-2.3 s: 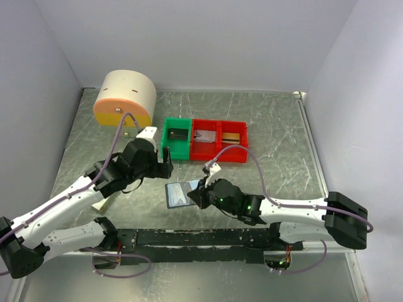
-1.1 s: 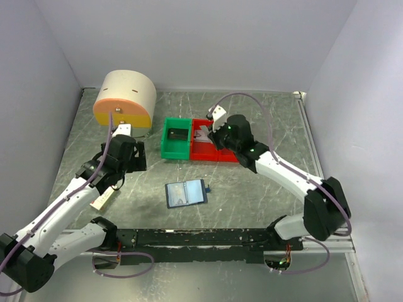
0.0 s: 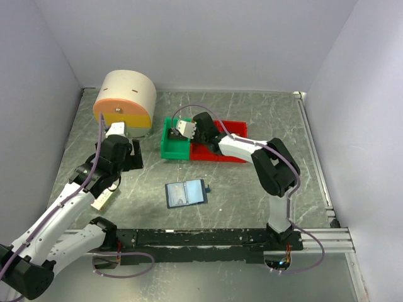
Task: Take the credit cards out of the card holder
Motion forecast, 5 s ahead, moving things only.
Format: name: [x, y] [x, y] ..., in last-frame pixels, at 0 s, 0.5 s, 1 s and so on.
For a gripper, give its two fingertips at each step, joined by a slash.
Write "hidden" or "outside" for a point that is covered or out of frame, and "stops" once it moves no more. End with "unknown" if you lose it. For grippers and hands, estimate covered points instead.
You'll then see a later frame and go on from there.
robot's left gripper: [116, 159]/[139, 157] [117, 158]/[139, 157] [118, 158]/[141, 156] [119, 158]/[141, 156] [119, 158]/[141, 156] [117, 157]/[139, 156] [114, 157]/[137, 154] [113, 158]/[135, 155] [112, 158]/[135, 155] [126, 164]/[146, 161] [154, 189]/[161, 187]
robot's right gripper: [205, 133]/[205, 132] [207, 134]/[207, 130] [205, 140]/[208, 129] [201, 142]/[206, 130] [194, 133]/[202, 129] [185, 149]/[196, 148] [171, 179]/[183, 176] [172, 190]/[184, 186] [171, 189]/[181, 187] [176, 187]/[177, 187] [176, 192]/[180, 191]

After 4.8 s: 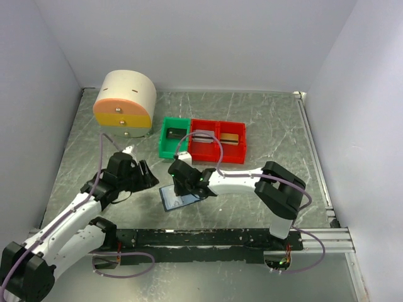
robot's left gripper: [148, 184]/[158, 181] [161, 193]/[166, 191] [162, 200]/[163, 200] [162, 200]/[163, 200] [162, 198]/[162, 198] [161, 197]/[162, 197] [163, 194]/[165, 194] [161, 195]/[164, 194] stops

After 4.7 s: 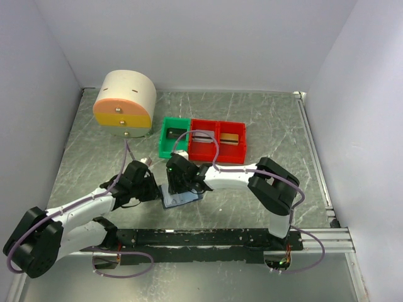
robot's left gripper: [161, 196]/[163, 196] [159, 194]/[162, 194] [160, 194]/[163, 193] [162, 195]/[166, 194] [162, 196]/[166, 195] [165, 197]/[168, 195] [167, 194]/[170, 193] [166, 192]/[169, 189] [167, 188]/[167, 188] [172, 181]/[172, 181] [176, 186]/[176, 186]
robot's right gripper: [169, 192]/[176, 190] [169, 190]/[175, 189] [169, 190]/[175, 189] [169, 190]/[175, 189] [169, 190]/[174, 189] [168, 190]/[174, 189] [169, 189]/[175, 188] [170, 189]/[175, 188] [172, 191]/[177, 191] [187, 179]/[195, 179] [205, 178]/[213, 180]

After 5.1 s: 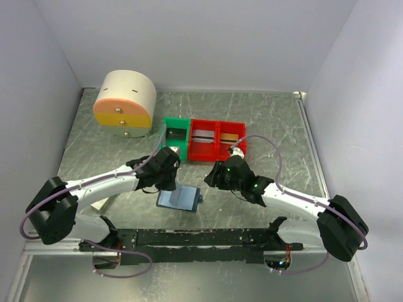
silver card with black stripe: [176, 194] [184, 199] [184, 199] [186, 199] [187, 199] [186, 198] [182, 197] stops
robot's left gripper: [175, 188]/[175, 188] [180, 192]/[193, 195] [163, 182]/[181, 183] [161, 187]/[174, 187] [165, 193]/[172, 193] [171, 193]/[171, 193] [164, 196]/[164, 196] [153, 194]/[164, 192] [167, 201]/[175, 201] [171, 202]/[176, 201] [171, 203]/[174, 202]
robot's right gripper: [205, 179]/[214, 181] [207, 180]/[215, 182] [197, 181]/[204, 181] [177, 188]/[183, 187] [184, 192]/[189, 191] [184, 191]/[189, 190] [184, 190]/[191, 189] [182, 193]/[186, 193] stops

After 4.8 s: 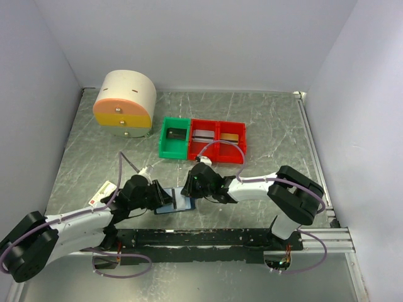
silver card with black stripe: [180, 199] [180, 199] [180, 199] [180, 198] [178, 198] [177, 197] [177, 196] [172, 189] [168, 190] [168, 176] [178, 176]
robot's left gripper: [171, 201]/[174, 200] [173, 203]/[174, 202] [174, 202]/[176, 201] [175, 200]/[175, 200] [171, 201]/[171, 201] [171, 200]/[171, 200] [173, 198]/[174, 198] [168, 191]/[168, 191] [164, 193]/[164, 193] [165, 177]/[165, 177] [177, 178]/[177, 178]
robot's right gripper: [182, 193]/[185, 193] [182, 193]/[185, 193] [181, 193]/[185, 194] [182, 193]/[185, 194] [180, 194]/[185, 194] [176, 197]/[180, 197] [178, 197]/[181, 198] [180, 194]/[184, 195] [177, 192]/[182, 192] [186, 165]/[191, 164] [192, 179]/[195, 172]

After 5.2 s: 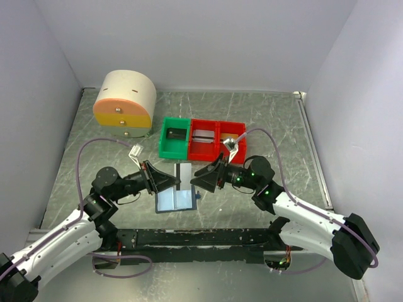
silver card with black stripe: [183, 176] [182, 179] [182, 179] [182, 179] [182, 180] [182, 178] [188, 175] [200, 172] [186, 169] hidden hidden
robot's left gripper: [179, 180]/[179, 180] [178, 182]/[178, 182] [179, 182]/[179, 182] [179, 182]/[179, 182] [178, 183]/[178, 183] [178, 183]/[178, 183] [160, 170]/[173, 173] [136, 166]/[157, 166] [117, 160]/[138, 157] stops
robot's right gripper: [191, 180]/[194, 173] [189, 178]/[191, 173] [185, 181]/[185, 179] [182, 182]/[182, 180] [183, 179]/[183, 178] [183, 180]/[183, 179] [190, 171]/[190, 171] [199, 173]/[199, 173] [188, 169]/[189, 168] [199, 141]/[200, 140] [202, 139]/[203, 138]

